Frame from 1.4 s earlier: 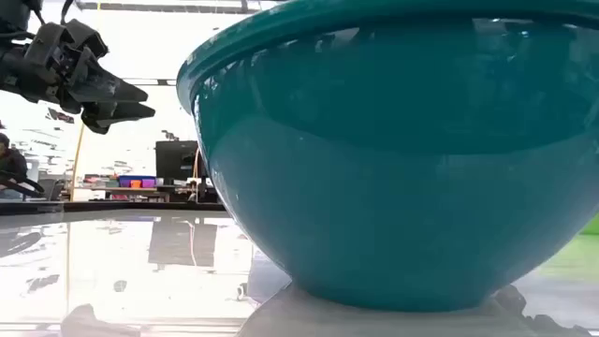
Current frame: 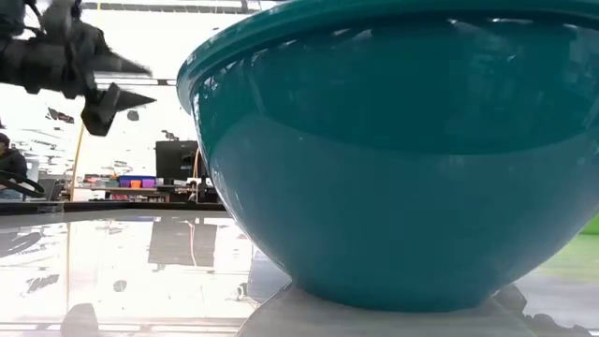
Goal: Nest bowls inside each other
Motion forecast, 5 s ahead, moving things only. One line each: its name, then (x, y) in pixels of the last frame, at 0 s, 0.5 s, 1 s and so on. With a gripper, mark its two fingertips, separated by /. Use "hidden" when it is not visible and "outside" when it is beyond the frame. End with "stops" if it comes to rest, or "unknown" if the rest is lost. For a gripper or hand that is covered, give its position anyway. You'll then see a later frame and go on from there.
robot's left gripper: (158, 91)/(153, 65) (158, 83)/(157, 56) outside outside outside outside outside stops
robot's right gripper: (459, 143)/(450, 165) (443, 86)/(441, 125) outside outside (370, 24)/(338, 72) (362, 185)/(338, 190) (349, 212)/(347, 213) (290, 21)/(289, 25) (295, 88)/(296, 89) (295, 155)/(295, 154) (294, 168)/(296, 168)

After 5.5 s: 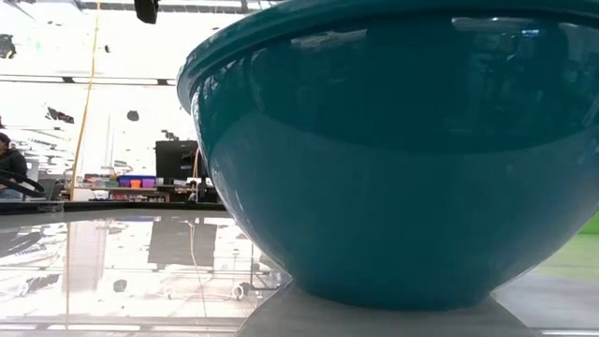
teal bowl: (404, 142) (404, 142) (404, 142) (404, 142) (392, 128) (379, 113) (391, 31) (336, 97) (307, 143) (310, 175) (319, 171)
robot's left gripper: outside outside outside (198, 93)/(207, 32) (244, 142)/(268, 67) (267, 214)/(288, 174) (393, 51)/(393, 50) (314, 123)/(314, 123) (280, 143)/(280, 143) (283, 179)/(286, 177) (300, 160)/(311, 149)
robot's right gripper: (282, 138)/(291, 146) (323, 10)/(327, 40) outside outside outside outside outside outside (583, 83)/outside (544, 126)/(564, 137) (573, 196)/(592, 204)

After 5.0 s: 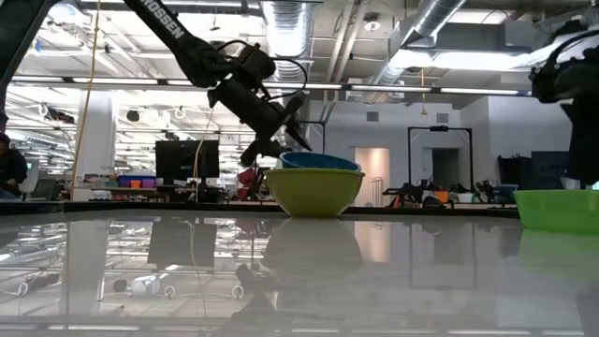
small bright green bowl: (569, 211) (569, 211) (484, 172) (398, 133) (326, 134) (314, 167) hidden hidden hidden hidden hidden
robot's left gripper: (300, 160)/(311, 149) (304, 142)/(315, 122) (296, 84)/(302, 61) (257, 69)/(267, 47) (243, 79)/(255, 58) (238, 84)/(251, 64) (237, 85)/(251, 65) (232, 88)/(244, 69) (239, 81)/(250, 60) (243, 76)/(254, 53) (244, 76)/(256, 54)
robot's right gripper: (573, 196)/(592, 204) (542, 203)/(558, 212) (520, 229)/(521, 231) (368, 104)/(368, 107) (310, 123)/(310, 125) (300, 179)/(301, 180) (294, 138)/(306, 154) (407, 1)/(405, 40) outside outside outside

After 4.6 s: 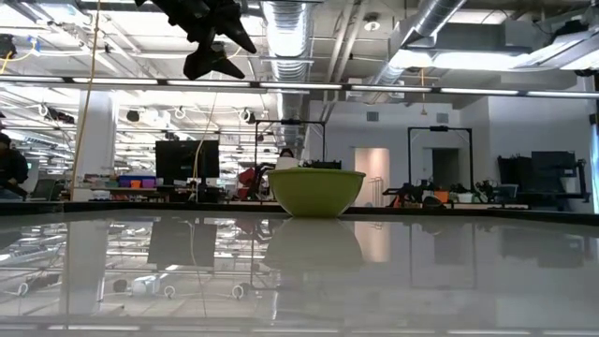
small red bowl: hidden hidden hidden (345, 51) (332, 90) (312, 154) hidden hidden hidden hidden hidden
robot's left gripper: (244, 75)/(255, 52) (244, 76)/(256, 53) (246, 75)/(258, 52) (246, 74)/(258, 52) (245, 76)/(257, 55) (244, 78)/(258, 56) (244, 78)/(258, 57) (243, 56)/(254, 33) outside outside (139, 13)/outside
robot's right gripper: outside outside outside (402, 88)/(404, 93) (352, 110)/(354, 114) (324, 160)/(326, 163) (325, 172)/(335, 177) (322, 95)/(336, 111) (354, 35)/(358, 51) outside outside

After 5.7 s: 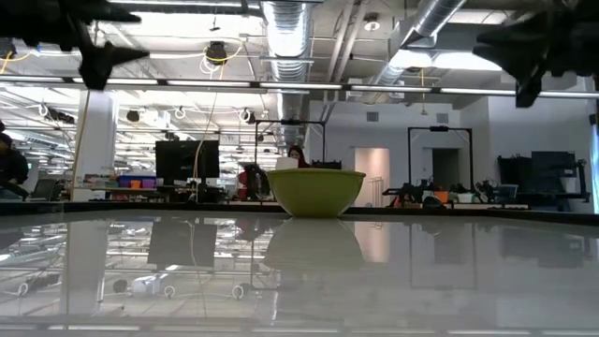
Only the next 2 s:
robot's left gripper: (148, 50)/(140, 18) (166, 96)/(157, 64) (161, 126)/(156, 97) (155, 149)/(148, 126) (154, 156)/(147, 135)
robot's right gripper: (474, 48)/(469, 62) (477, 92)/(473, 106) (477, 119)/(474, 130) (481, 157)/(477, 164) (485, 175)/(480, 180)

